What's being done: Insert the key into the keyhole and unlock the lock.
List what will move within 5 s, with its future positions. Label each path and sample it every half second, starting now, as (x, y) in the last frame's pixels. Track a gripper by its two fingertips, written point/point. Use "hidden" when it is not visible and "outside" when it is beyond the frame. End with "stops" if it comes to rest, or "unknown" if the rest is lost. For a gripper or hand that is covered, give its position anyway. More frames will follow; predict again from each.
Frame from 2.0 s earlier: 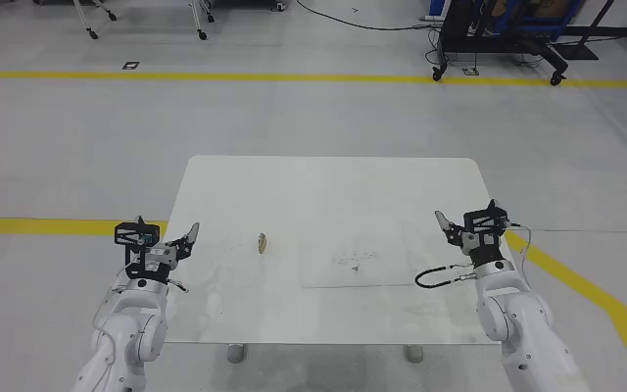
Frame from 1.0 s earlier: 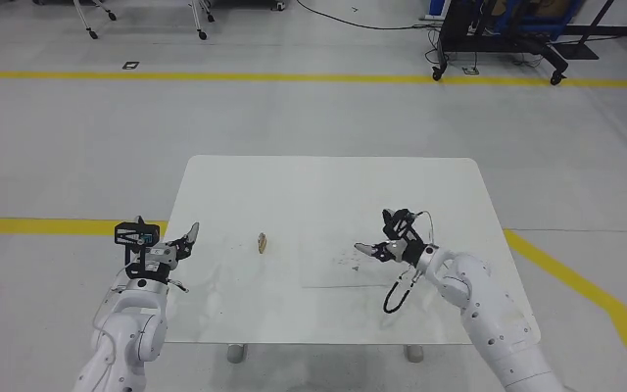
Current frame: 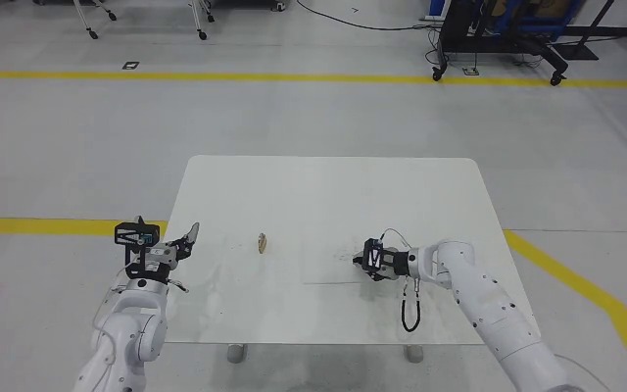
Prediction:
small silver key: (356, 264) (353, 258) (353, 257) (353, 257) (353, 257) (353, 257) (350, 247) (343, 235) (338, 225) (337, 218) (335, 213)
robot's left gripper: (141, 218)/(204, 226) (141, 218)/(204, 226) (182, 214)/(240, 235) (296, 211)/(326, 258) (308, 225)/(333, 269) (307, 205)/(338, 249) (256, 184)/(303, 225) (259, 185)/(307, 226) (292, 202)/(314, 209) (323, 213)/(334, 216) (328, 215)/(336, 217)
robot's right gripper: (353, 264)/(353, 263) (350, 259)/(350, 259) (350, 258)/(350, 257) (350, 258)/(350, 257) (350, 258)/(350, 257) (350, 258)/(350, 257) (348, 244)/(348, 244) (348, 221)/(348, 221) (345, 208)/(345, 208) (342, 207)/(341, 207) (340, 206)/(340, 206)

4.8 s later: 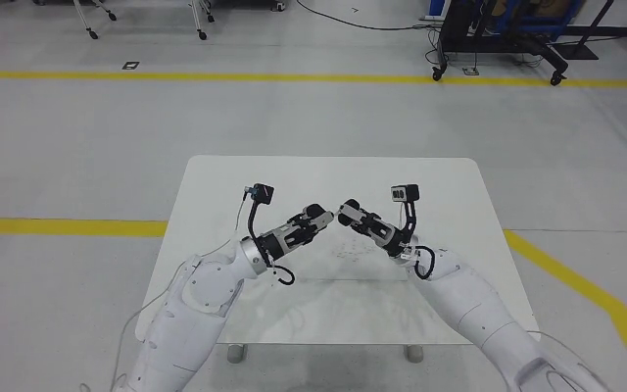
small silver key: (336, 214) (335, 213) (333, 213) (332, 213) (331, 213) (330, 210) (335, 227) (340, 242) (341, 247) (342, 251) (351, 242)
robot's left gripper: (326, 213)/(334, 215) (331, 217)/(336, 219) (330, 214)/(330, 214) (326, 211)/(332, 213) (331, 214)/(331, 214) (325, 208)/(325, 208) (327, 220)/(327, 220) (337, 244)/(337, 244) (339, 246)/(340, 246) (339, 246)/(339, 247) (311, 228)/(336, 252)
robot's right gripper: (341, 206)/(341, 205) (338, 206)/(337, 206) (338, 208)/(338, 208) (338, 208)/(337, 208) (336, 210)/(335, 210) (354, 214)/(334, 210) (350, 239)/(345, 219) (348, 256)/(343, 237) (344, 255)/(341, 248) (343, 255)/(343, 255) (352, 247)/(352, 246)

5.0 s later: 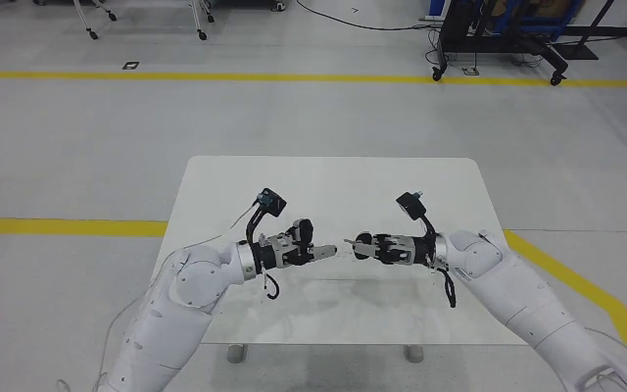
brass padlock: (262, 243) (262, 243) (262, 243) (263, 242) (264, 241) (264, 241) (265, 242) (264, 242) (264, 243) (266, 237) (268, 230)
robot's left gripper: (311, 228)/(336, 252) (248, 237)/(287, 269) (248, 240)/(267, 249) (252, 235)/(271, 245) (259, 236)/(272, 242) (265, 236)/(266, 237) (265, 240)/(267, 241) (261, 237)/(269, 241) (263, 241)/(268, 244) (264, 244)/(265, 244) (267, 212)/(267, 212)

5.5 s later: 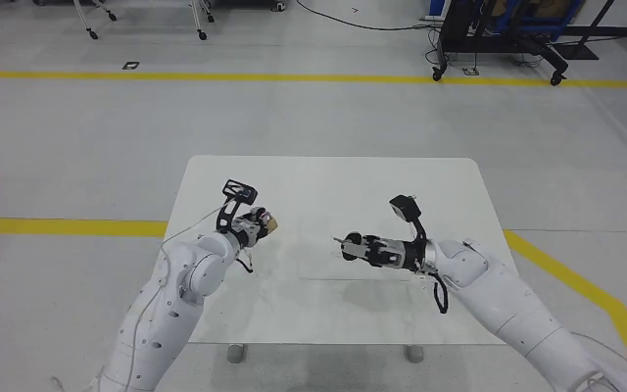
small silver key: (340, 241) (338, 229) (322, 229) (319, 224) (323, 221) (328, 218) (331, 215) (333, 213) (334, 211) (332, 204) (332, 204)
brass padlock: (269, 222) (286, 218) (305, 204) (313, 200) (316, 201) (319, 203) (322, 204) (326, 204) (328, 205) (325, 197) (324, 197)
robot's left gripper: (268, 216)/(269, 216) (289, 207)/(289, 207) (311, 200)/(311, 200) (318, 193)/(318, 193) (324, 199)/(324, 198) (323, 198)/(323, 197) (326, 200)/(326, 199) (328, 200)/(329, 200) (330, 201)/(330, 201) (327, 193)/(327, 193) (327, 192)/(327, 191)
robot's right gripper: (341, 246)/(341, 245) (338, 231)/(338, 231) (318, 239)/(318, 239) (321, 226)/(320, 226) (322, 224)/(322, 224) (329, 220)/(329, 220) (331, 217)/(331, 217) (332, 214)/(332, 215) (332, 210)/(333, 213) (336, 201)/(335, 228) (346, 202)/(327, 232)

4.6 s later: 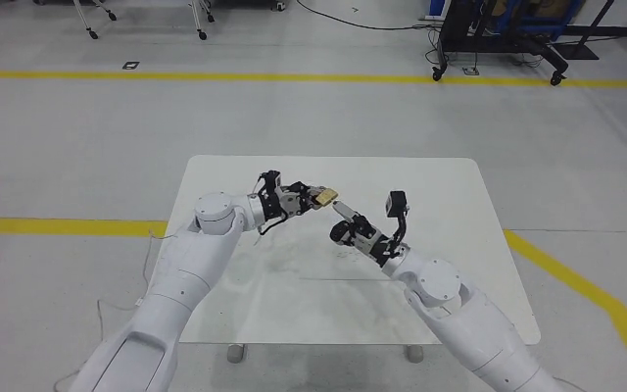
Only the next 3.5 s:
small silver key: (331, 203) (332, 205) (332, 209) (333, 213) (342, 208) (333, 208) (339, 240) (337, 253)
brass padlock: (324, 195) (324, 197) (326, 200) (328, 204) (332, 199) (325, 197) (333, 228) (333, 243)
robot's left gripper: (326, 192)/(326, 191) (328, 192)/(328, 192) (331, 196)/(331, 196) (334, 198)/(334, 198) (331, 191)/(331, 190) (323, 184)/(323, 184) (333, 223)/(334, 223) (327, 236)/(333, 236)
robot's right gripper: (337, 201)/(334, 228) (341, 205)/(328, 227) (338, 207)/(331, 221) (334, 214)/(334, 214) (345, 209)/(344, 210) (351, 196)/(333, 220) (421, 174)/(394, 205) (421, 175)/(394, 206)

